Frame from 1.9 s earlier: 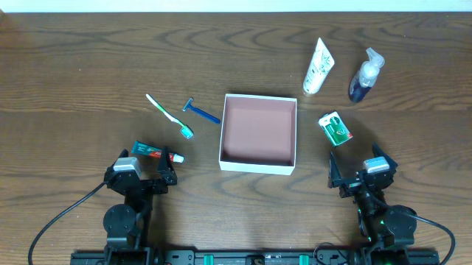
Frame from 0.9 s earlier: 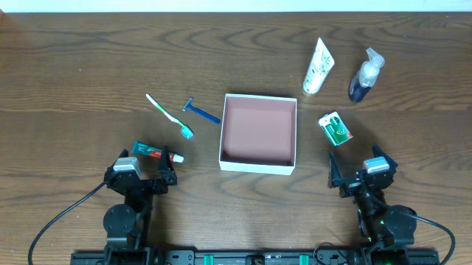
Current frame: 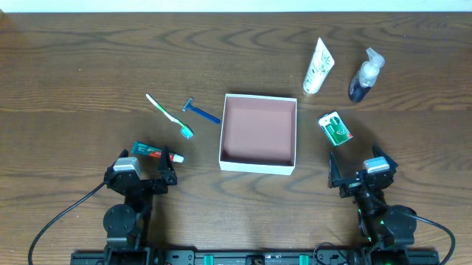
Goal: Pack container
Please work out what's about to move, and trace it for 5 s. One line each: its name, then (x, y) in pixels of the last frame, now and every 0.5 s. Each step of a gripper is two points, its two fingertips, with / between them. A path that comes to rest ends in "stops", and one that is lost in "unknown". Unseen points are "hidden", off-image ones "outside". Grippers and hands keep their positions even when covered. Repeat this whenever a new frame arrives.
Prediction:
white lotion tube: (318, 68) (318, 68) (318, 68) (317, 68) (316, 68) (315, 68) (318, 68) (323, 57) (286, 79) (258, 97) (244, 100)
robot's right gripper: (332, 153)/(371, 144) (329, 152)/(369, 139) (327, 90)/(369, 64) (314, 46)/(347, 34) (315, 53)/(329, 49) (324, 54)/(325, 54) (328, 54)/(328, 54) (350, 28)/(350, 28) (293, 62)/(293, 62) (259, 77)/(259, 77) (239, 82)/(239, 82)

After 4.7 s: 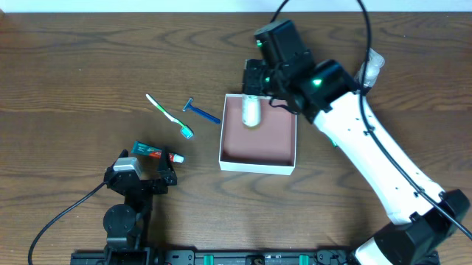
white lotion tube: (251, 101) (240, 99) (230, 100) (226, 106) (230, 104) stops
robot's right gripper: (249, 75)/(249, 75) (237, 80)/(237, 80) (231, 73)/(233, 73) (211, 74)/(238, 76) (213, 79)/(234, 78) (227, 66)/(248, 66) (338, 30)/(369, 36) (375, 47)/(404, 56) (365, 54)/(389, 58) (367, 54)/(384, 57) (366, 56)/(377, 58)

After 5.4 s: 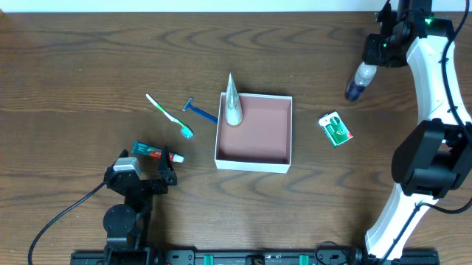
pump bottle with blue liquid: (363, 77) (353, 63) (318, 63) (272, 87) (261, 101) (256, 104) (251, 111) (254, 119) stops
robot's right gripper: (365, 56)/(376, 58) (368, 44)/(380, 45) (321, 38)/(331, 37) (269, 62)/(280, 57) (251, 81)/(262, 76) (244, 83)/(255, 79) (239, 91)/(250, 87) (232, 87)/(255, 80) (236, 78)/(260, 71) (303, 89)/(339, 87) (322, 117)/(356, 133)

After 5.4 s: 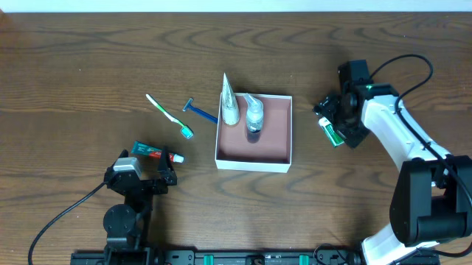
green and white soap pack: (336, 129) (336, 129) (336, 129) (335, 127) (331, 124) (319, 109) (307, 94) (297, 94) (288, 104) (281, 106) (276, 105)
robot's right gripper: (322, 113)/(346, 138) (323, 117)/(346, 142) (326, 116)/(348, 141) (325, 115)/(347, 139) (323, 116)/(345, 134) (309, 105)/(335, 117) (294, 84)/(318, 94) (281, 92)/(303, 100) (265, 108)/(289, 112) (268, 102)/(295, 104) (259, 101)/(286, 102)

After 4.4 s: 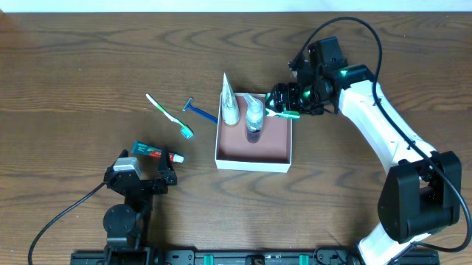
pump bottle with blue liquid: (254, 119) (250, 119) (248, 119) (249, 120) (249, 120) (249, 120) (247, 117) (247, 112) (248, 109) stops
green and white soap pack: (282, 107) (277, 105) (273, 105) (271, 113) (272, 115) (272, 117) hidden hidden hidden hidden hidden
robot's right gripper: (268, 105)/(295, 107) (261, 101)/(289, 102) (256, 102)/(285, 103) (256, 101)/(286, 102) (264, 94)/(294, 97) (269, 127)/(283, 125) (252, 141)/(259, 139) (246, 133)/(255, 132) (249, 126)/(259, 125) (253, 122)/(264, 120) (261, 117)/(282, 114)

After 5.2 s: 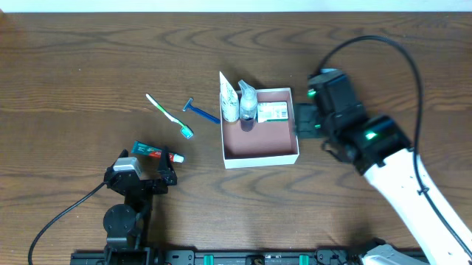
robot's left gripper: (127, 151)/(165, 148) (127, 151)/(165, 148) (127, 151)/(165, 148) (127, 151)/(165, 148) (127, 151)/(165, 148) (128, 150)/(165, 148) (134, 148)/(173, 149) (147, 120)/(185, 121) (157, 118)/(190, 112) (133, 137)/(158, 109) (139, 153)/(163, 126)
robot's right gripper: (295, 113)/(320, 112) (308, 142)/(331, 144) (301, 151)/(323, 154) (297, 151)/(319, 153) (310, 137)/(338, 142) (367, 72)/(403, 88) (381, 69)/(417, 87) stops

